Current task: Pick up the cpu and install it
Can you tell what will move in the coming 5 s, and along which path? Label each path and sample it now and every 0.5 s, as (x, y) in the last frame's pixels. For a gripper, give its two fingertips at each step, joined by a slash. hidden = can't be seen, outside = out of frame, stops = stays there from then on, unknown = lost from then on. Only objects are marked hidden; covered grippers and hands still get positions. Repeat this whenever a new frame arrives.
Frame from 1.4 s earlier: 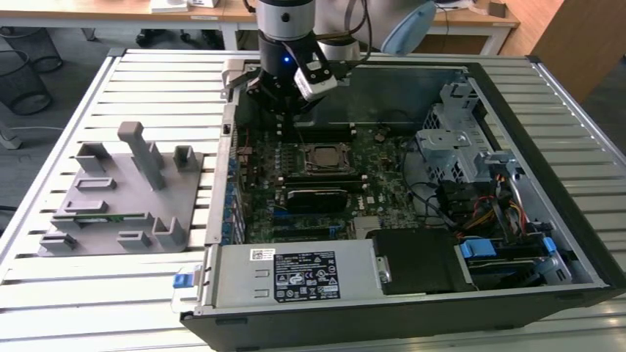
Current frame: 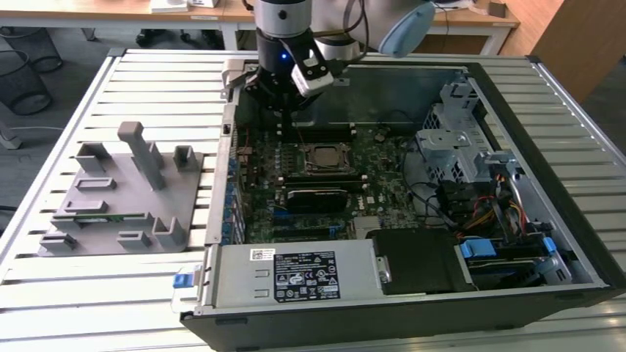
metal CPU socket lever: (298, 135) (300, 134) (301, 134) (302, 133) (307, 134) (313, 135) (318, 136) stops
gripper: (287, 135)/(287, 135) (287, 134)/(287, 134) (290, 134)/(289, 134) (294, 133)/(294, 133) (299, 133)/(299, 133) (302, 133)/(301, 133) stops

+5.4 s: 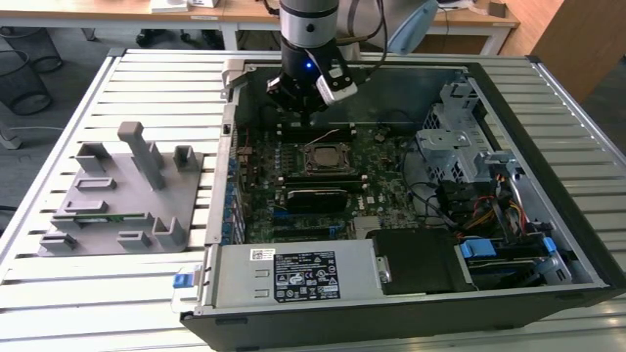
gripper: (305, 134)/(305, 134) (307, 137)/(306, 137) (309, 138)/(309, 138) (311, 139)/(311, 139) (313, 140)/(313, 140) (315, 141)/(315, 141) (318, 142)/(317, 142) stops

